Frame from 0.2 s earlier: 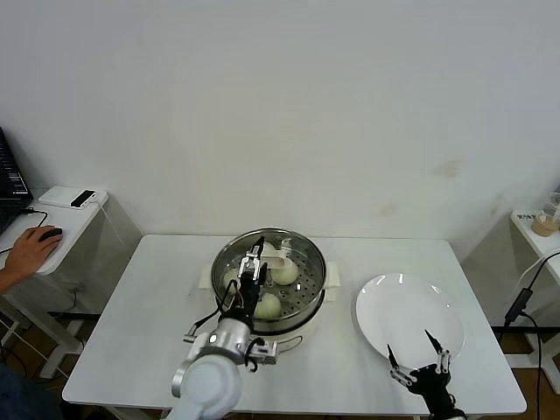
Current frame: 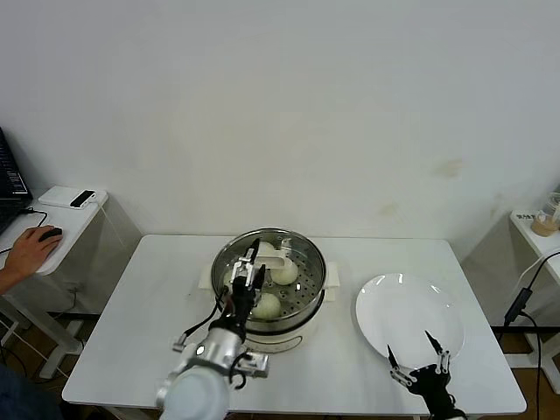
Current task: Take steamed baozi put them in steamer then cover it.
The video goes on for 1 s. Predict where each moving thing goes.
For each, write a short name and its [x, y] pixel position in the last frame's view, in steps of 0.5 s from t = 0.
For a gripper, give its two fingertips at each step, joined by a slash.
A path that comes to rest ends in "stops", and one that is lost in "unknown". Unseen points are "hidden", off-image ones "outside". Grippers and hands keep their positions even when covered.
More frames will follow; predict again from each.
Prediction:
robot's left gripper: [258, 241]/[264, 267] [186, 260]/[221, 280] [147, 319]/[188, 321]
robot's right gripper: [429, 334]/[392, 346] [421, 338]/[385, 349] [414, 341]/[378, 352]

